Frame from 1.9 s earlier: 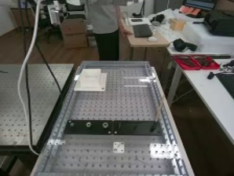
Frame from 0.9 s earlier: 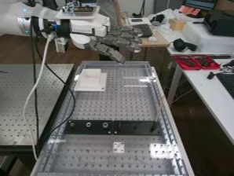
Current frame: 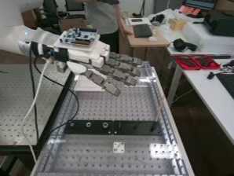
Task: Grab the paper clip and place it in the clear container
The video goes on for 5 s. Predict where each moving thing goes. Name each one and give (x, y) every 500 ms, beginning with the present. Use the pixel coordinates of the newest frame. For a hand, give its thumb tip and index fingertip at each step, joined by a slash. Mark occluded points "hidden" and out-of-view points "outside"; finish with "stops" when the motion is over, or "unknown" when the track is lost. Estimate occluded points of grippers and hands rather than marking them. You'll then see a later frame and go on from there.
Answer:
five-fingered robot hand: (123, 63)/(141, 63) (121, 84)/(140, 86) (117, 108)/(133, 111) (116, 124)/(128, 121) (118, 133)/(130, 128) (120, 137)/(131, 132) (122, 140)/(132, 135) (122, 141)/(133, 137) (122, 142)/(132, 138) (123, 142)/(132, 139) (125, 143)/(133, 140)
human hand in black glove on the left: (114, 1)/(119, 3) (114, 6)/(120, 9) (116, 14)/(122, 17) (119, 20)/(126, 22) (120, 25)/(128, 27) (121, 28)/(128, 30) (122, 31)/(129, 33) (123, 31)/(129, 33) stops

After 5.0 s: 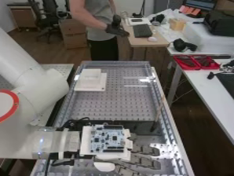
five-fingered robot hand: (125, 143)/(133, 140) (126, 140)/(134, 137) (128, 131)/(135, 128) (135, 94)/(140, 91) (143, 58)/(144, 55) (147, 64)/(149, 62) (152, 69)/(154, 68) (152, 70)/(157, 68) (149, 66)/(159, 62) (143, 37)/(154, 32) (138, 31)/(153, 28)
human hand in black glove on the left: (124, 32)/(129, 34) (124, 30)/(129, 31) (124, 26)/(129, 26) (123, 16)/(127, 15) (121, 5)/(125, 4) (127, 10)/(131, 9) (132, 14)/(137, 13) (130, 12)/(136, 12) (124, 5)/(130, 5) outside outside
human hand, bare on the right: (124, 37)/(129, 36) (123, 37)/(130, 36) (123, 37)/(130, 35) (123, 37)/(130, 35) (123, 36)/(131, 35) (123, 36)/(131, 35) (123, 36)/(131, 35) (125, 34)/(132, 33) (128, 30)/(134, 29) (127, 26)/(134, 25) outside

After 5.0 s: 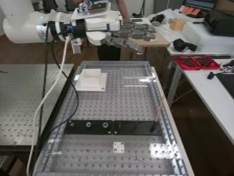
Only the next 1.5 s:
robot's hand: (122, 55) (119, 57) (117, 57) (117, 57)

